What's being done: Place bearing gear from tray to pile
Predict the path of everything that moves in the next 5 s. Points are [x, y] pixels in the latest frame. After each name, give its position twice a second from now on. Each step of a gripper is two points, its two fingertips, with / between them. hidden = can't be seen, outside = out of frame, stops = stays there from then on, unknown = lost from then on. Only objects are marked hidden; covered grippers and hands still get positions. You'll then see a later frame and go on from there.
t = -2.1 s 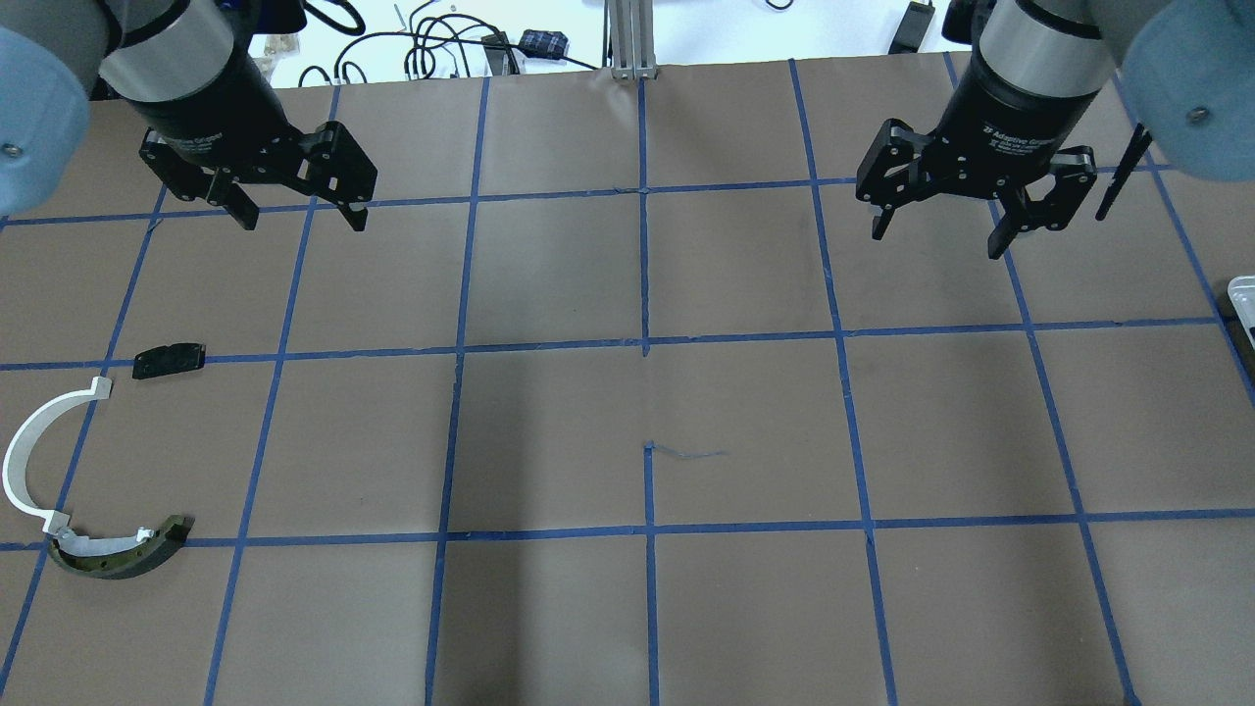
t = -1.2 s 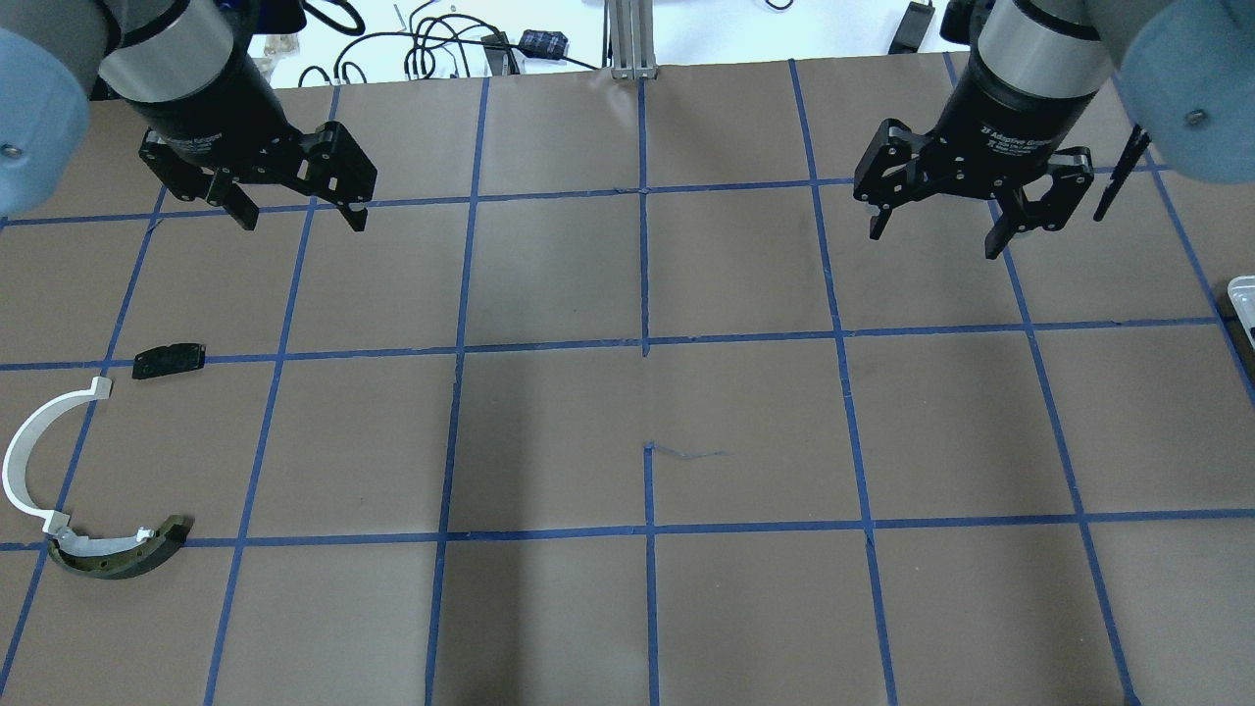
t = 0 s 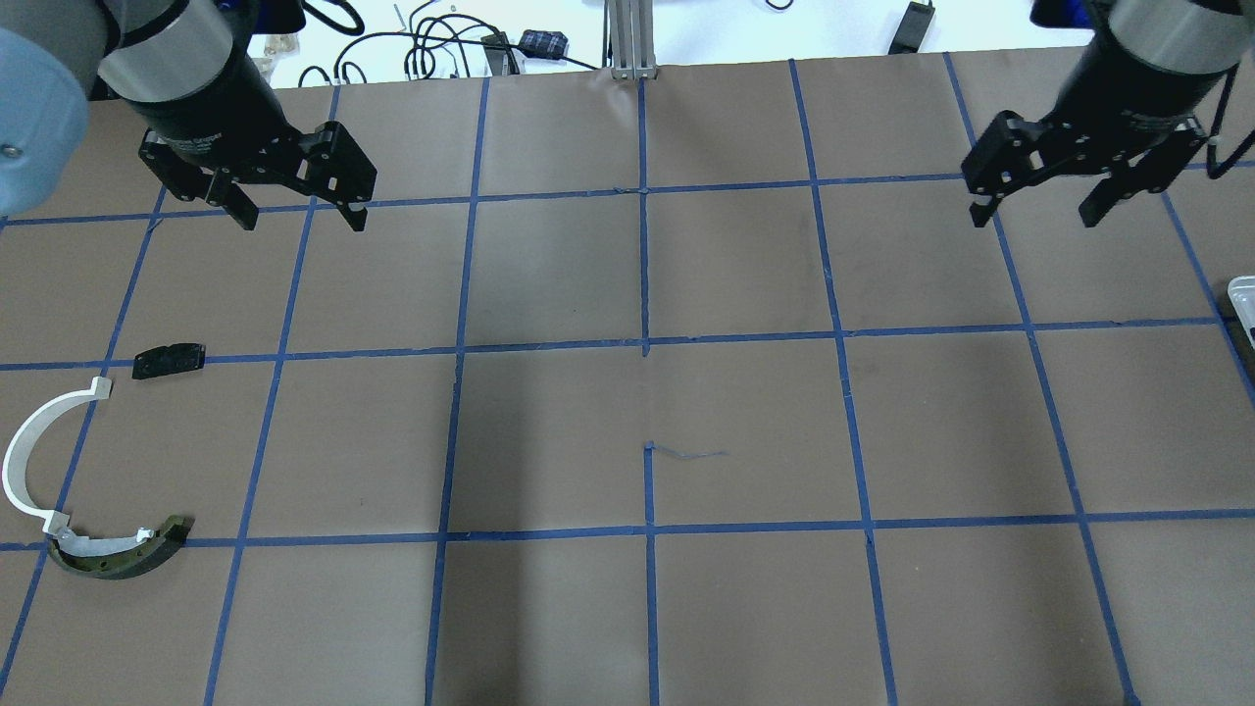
robot's right gripper: [980, 219]/[1083, 218] [1223, 247]/outside outside outside outside outside outside outside outside [1201, 294]/[1204, 280] [919, 252]/[931, 242]

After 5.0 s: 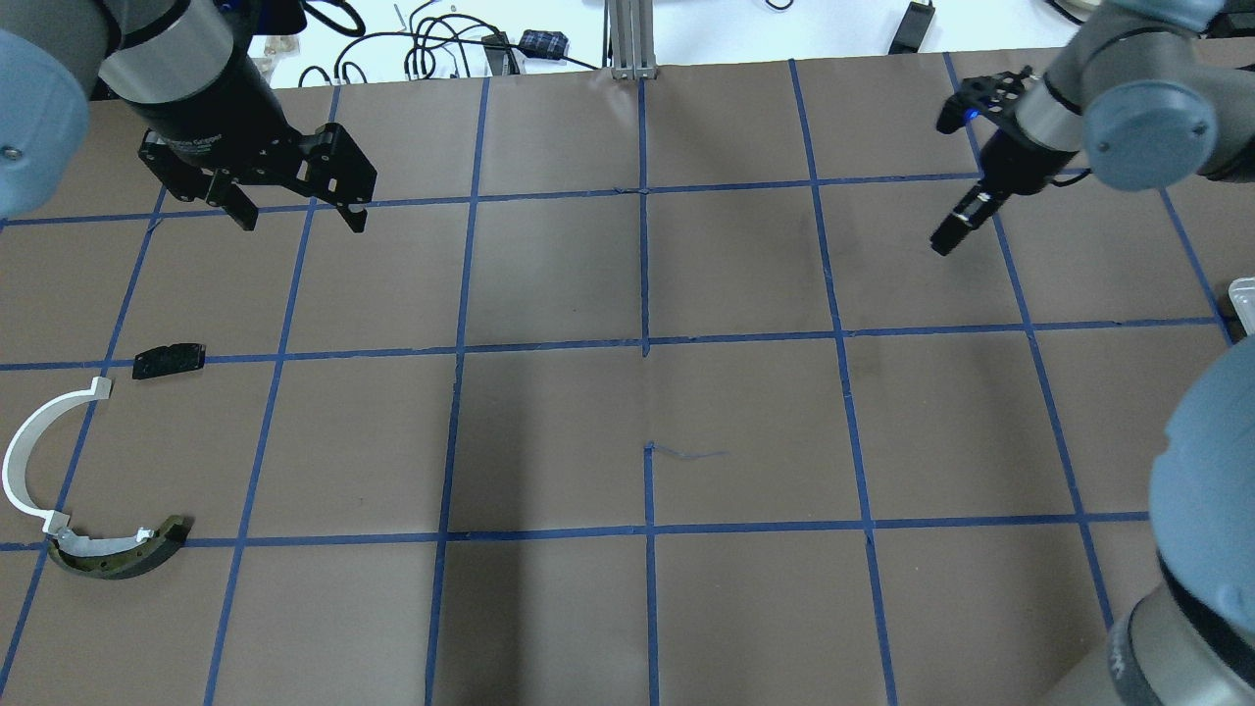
small black bearing gear: [941, 245] [735, 283] [619, 383] [581, 438] [539, 429] [521, 415] [516, 410] stops
robot's left gripper: [259, 222]/[359, 223] [259, 222]/[358, 223] [259, 222]/[358, 223] [256, 222]/[356, 223] [269, 250]/[367, 251] [359, 334]/[453, 331] [425, 356]/[508, 341] [447, 389]/[518, 361] [476, 415]/[541, 384] [483, 425]/[543, 395] [500, 419]/[530, 405]
robot's right gripper: [946, 252]/[957, 242] [733, 292]/[750, 286] [635, 391]/[655, 385] [595, 405]/[627, 400] [713, 294]/[783, 296] [1052, 223]/[1126, 221] outside outside outside outside outside

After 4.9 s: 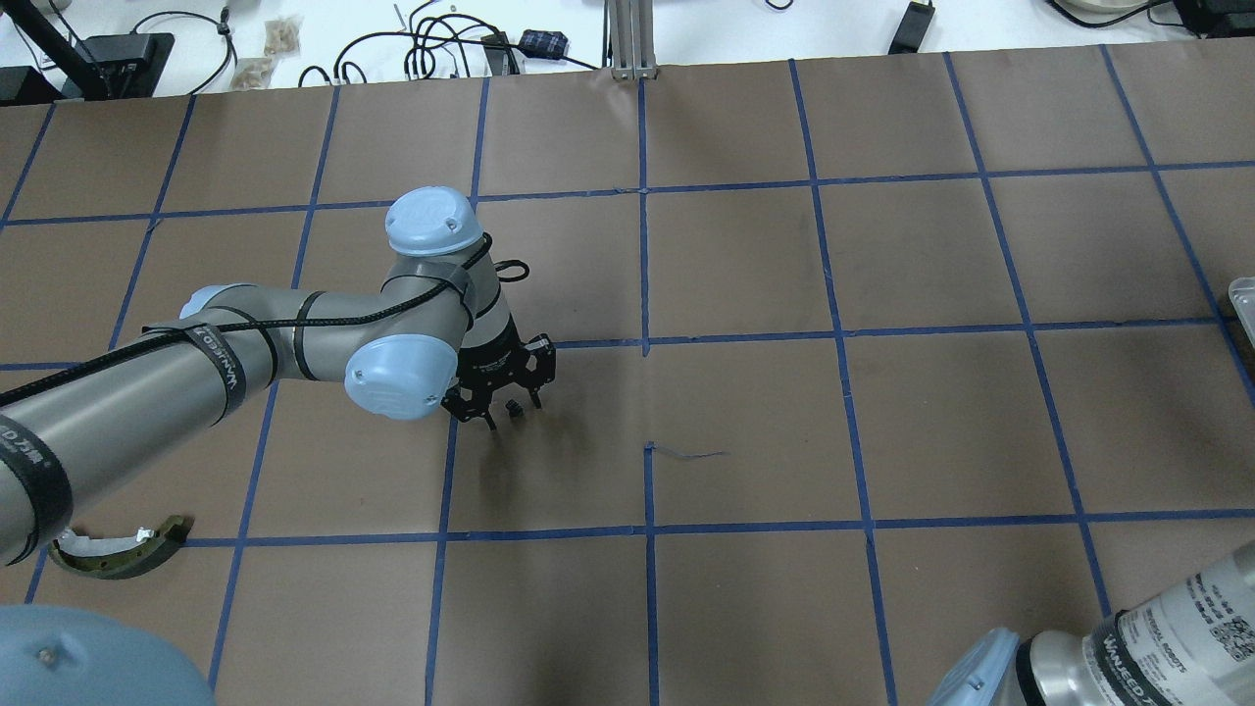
small black bearing gear: [516, 410] [473, 378] [311, 361] [219, 390] [171, 421] [174, 431] [175, 433] [175, 433] [175, 433] hidden hidden
small black bearing gear: hidden hidden hidden hidden [742, 302] [634, 375] [595, 398] stops
robot's left gripper: [497, 420]/[532, 403] [483, 387]/[493, 383] [304, 360]/[314, 359] [165, 407]/[174, 408] [169, 420]/[180, 420] [137, 379]/[186, 380] [198, 326]/[267, 324] [327, 321]/[398, 312] [492, 340]/[563, 327] [560, 373]/[628, 363] [564, 388]/[628, 381]
robot's right gripper: outside outside outside [940, 214]/[952, 216] [697, 313]/[708, 316] [628, 387]/[639, 389] [596, 377]/[650, 391] [729, 264]/[801, 281] [907, 201]/[998, 215] [953, 198]/[1057, 208] [917, 211]/[1024, 211]

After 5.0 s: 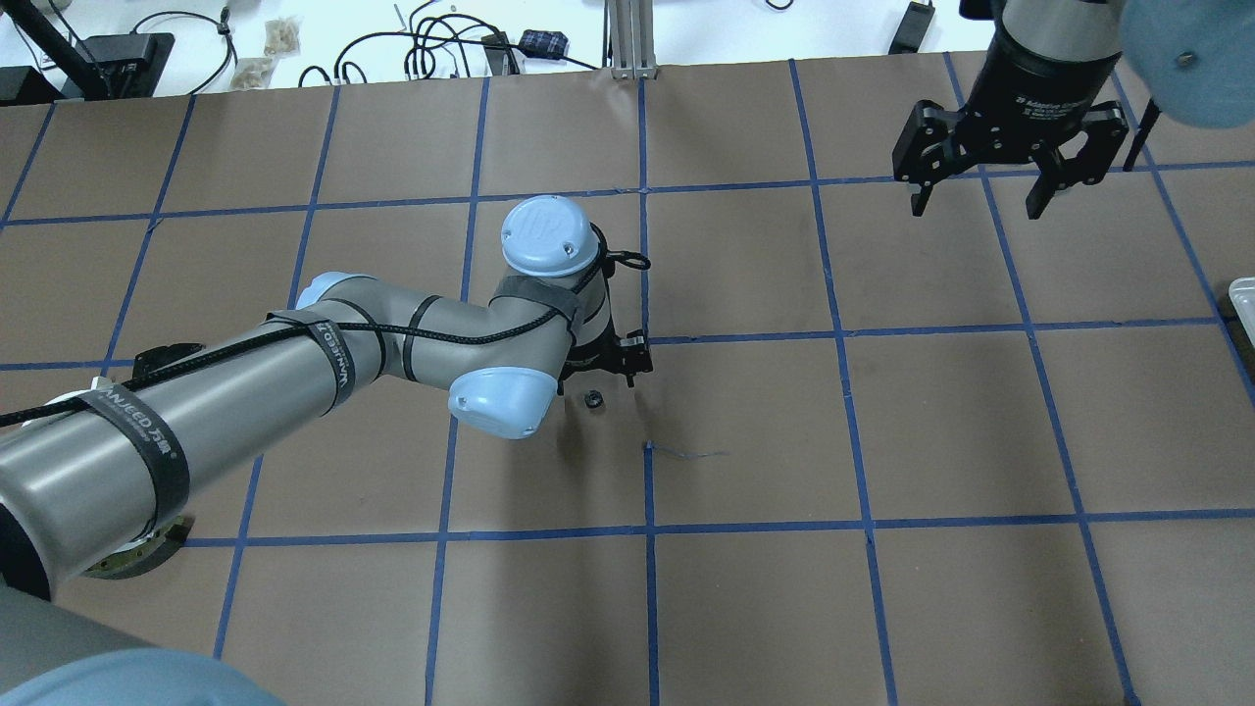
small black bearing gear: [594, 398] [589, 395] [576, 389] [525, 377] [367, 358] [252, 393] [196, 413] [199, 422] [204, 435] stops
robot's left gripper: [563, 387]/[629, 379] [556, 396]/[617, 390] [573, 397]/[598, 394] [537, 375]/[559, 373] [348, 354]/[371, 355] [212, 389]/[234, 393] [189, 411]/[211, 415] [195, 420]/[216, 423] [189, 421]/[217, 426] [183, 340]/[254, 349] [261, 256]/[350, 255]
robot's right gripper: [922, 209]/[1030, 210] [903, 217]/[1010, 214] [902, 226]/[1011, 224] [877, 246]/[983, 249] [885, 267]/[993, 270] [905, 258]/[1015, 256] stops

